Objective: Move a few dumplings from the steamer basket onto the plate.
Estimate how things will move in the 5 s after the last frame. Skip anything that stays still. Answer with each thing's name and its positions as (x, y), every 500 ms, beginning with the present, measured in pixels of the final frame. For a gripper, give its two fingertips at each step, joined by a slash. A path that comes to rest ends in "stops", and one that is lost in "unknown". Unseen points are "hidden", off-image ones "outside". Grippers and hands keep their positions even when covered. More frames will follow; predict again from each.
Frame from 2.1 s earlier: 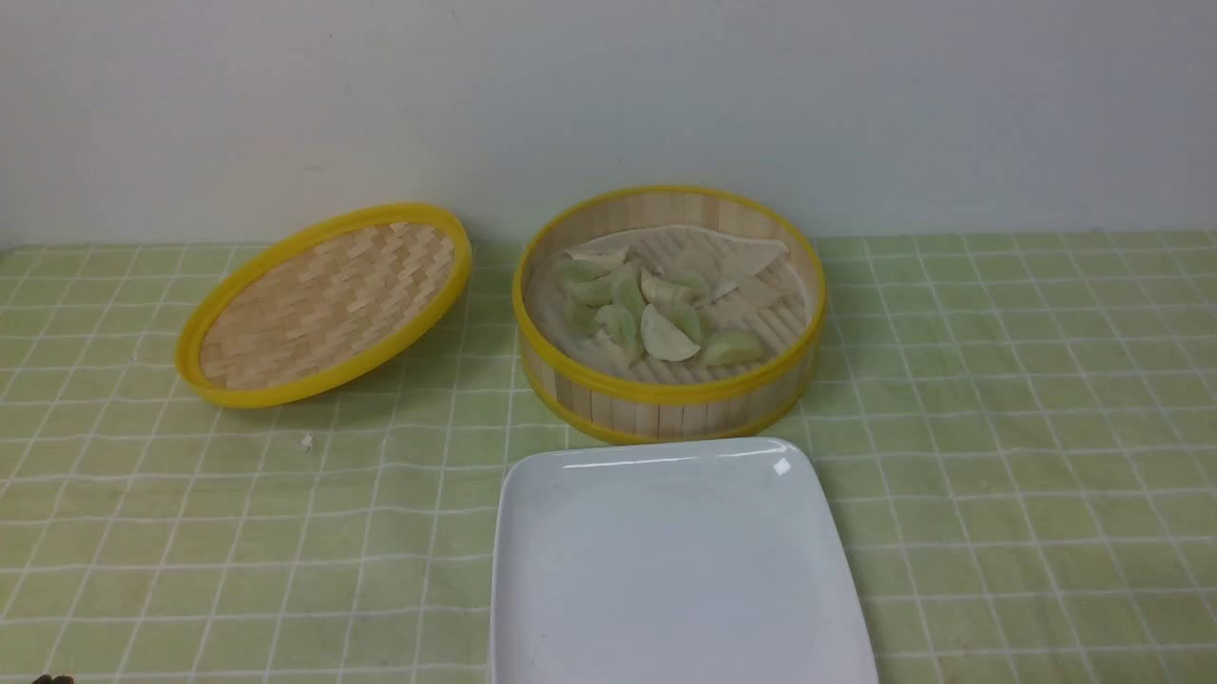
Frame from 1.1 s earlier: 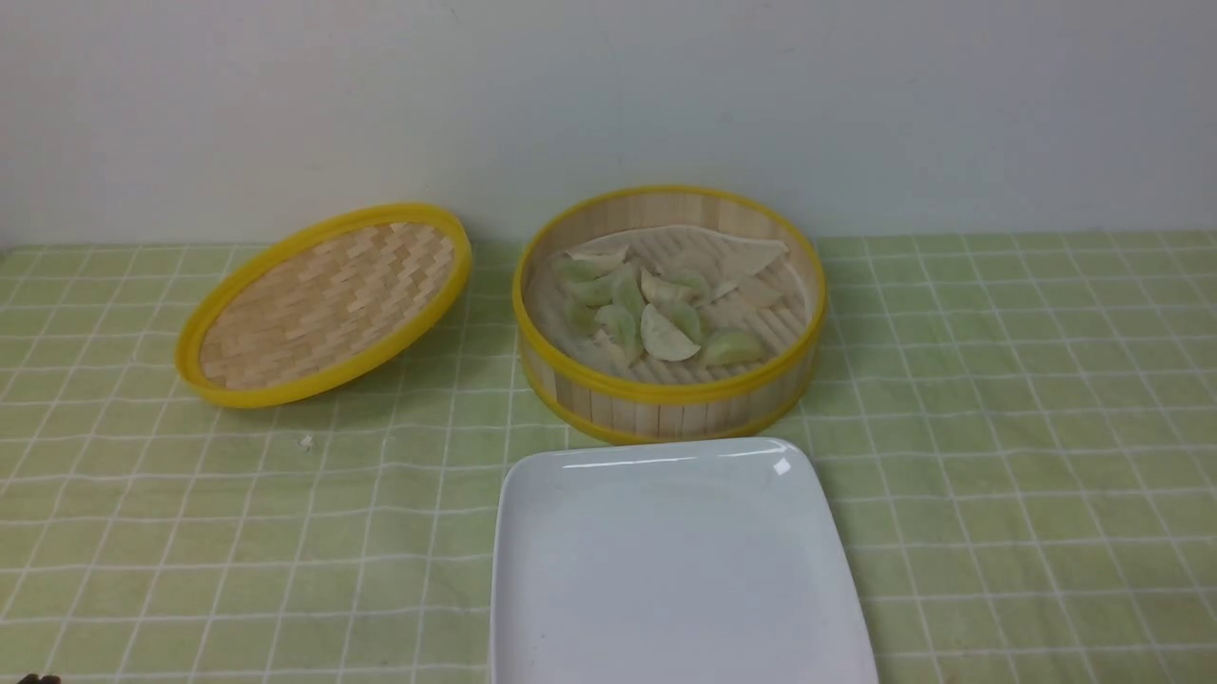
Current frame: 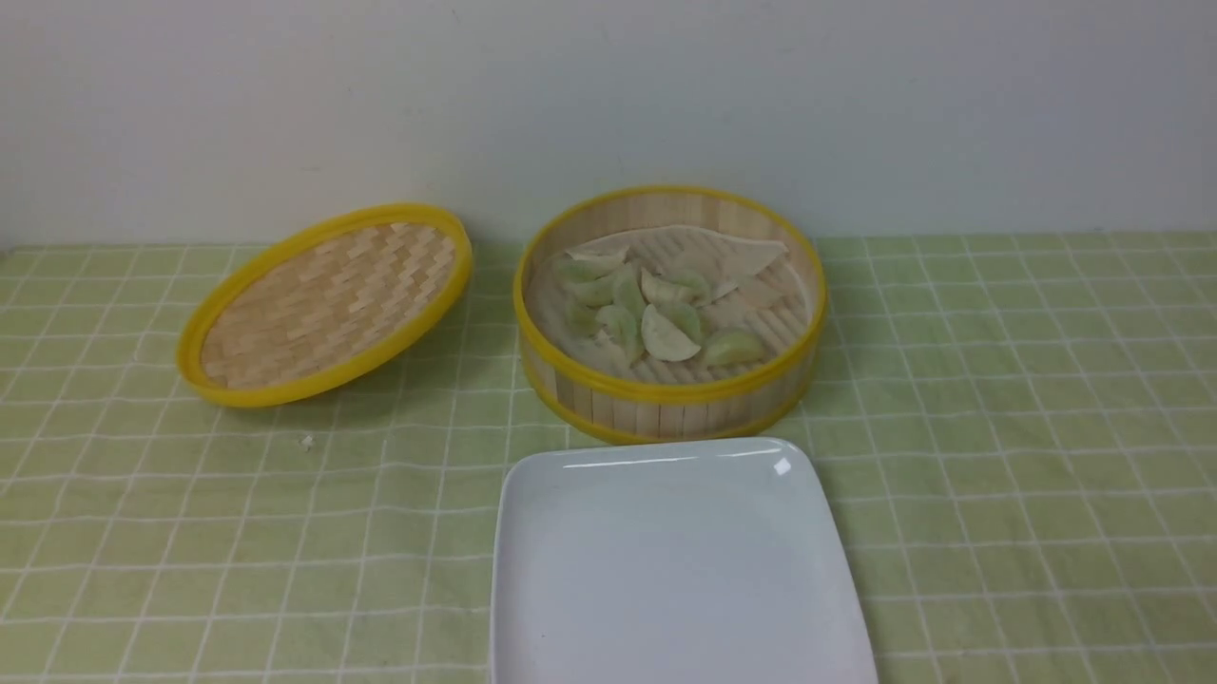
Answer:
small pale green dumpling: (582, 317) (582, 317) (582, 317) (582, 317) hidden hidden hidden (608, 511) (575, 570) stops
robot's left gripper: outside (181, 495)/(181, 495) (434, 306)/(434, 306) (547, 256)/(573, 269) (554, 299)/(599, 321) (565, 302)/(583, 310) (554, 290)/(577, 297) (633, 522)/(654, 533) (618, 440)/(663, 465) (426, 375)/(426, 375) (223, 303)/(223, 303)
robot's right gripper: outside outside outside (1173, 486)/(1173, 486) (1167, 487)/(1167, 487) (1164, 486)/(1164, 486) (1158, 486)/(1158, 486) (1153, 487)/(1153, 487) (1091, 342)/(1091, 342) (832, 235)/(837, 233) (708, 329)/(755, 299)

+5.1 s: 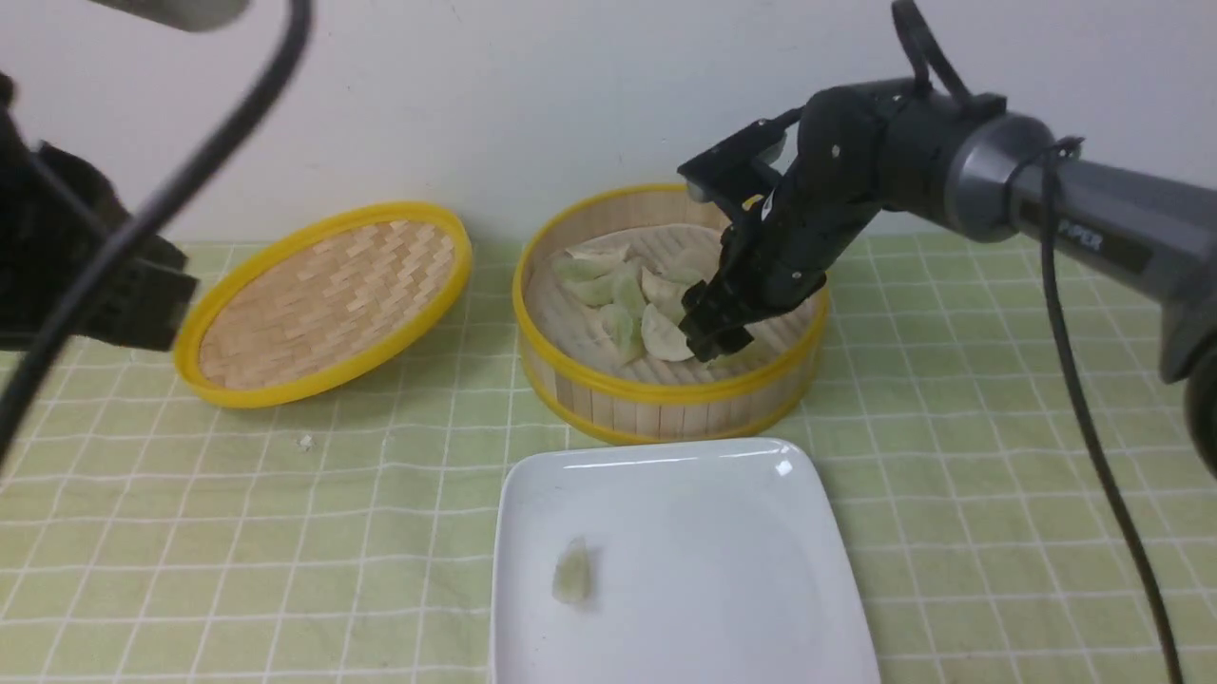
pale green crescent dumpling: (730, 348) hidden (751, 232) (720, 381) (696, 550) (692, 566) stops
robot's left gripper: (156, 275)/(156, 275) outside outside outside (57, 364)/(57, 364) (63, 353)/(63, 353) (112, 245)/(112, 245) (146, 157)/(146, 157) (95, 266)/(95, 266) (117, 371)/(117, 371) (32, 426)/(32, 426)
robot's right gripper: (701, 345)/(747, 312) (708, 361)/(744, 329) (704, 249)/(746, 221) (688, 479)/(735, 457) (633, 526)/(704, 505) (752, 206)/(760, 204) outside outside outside stops

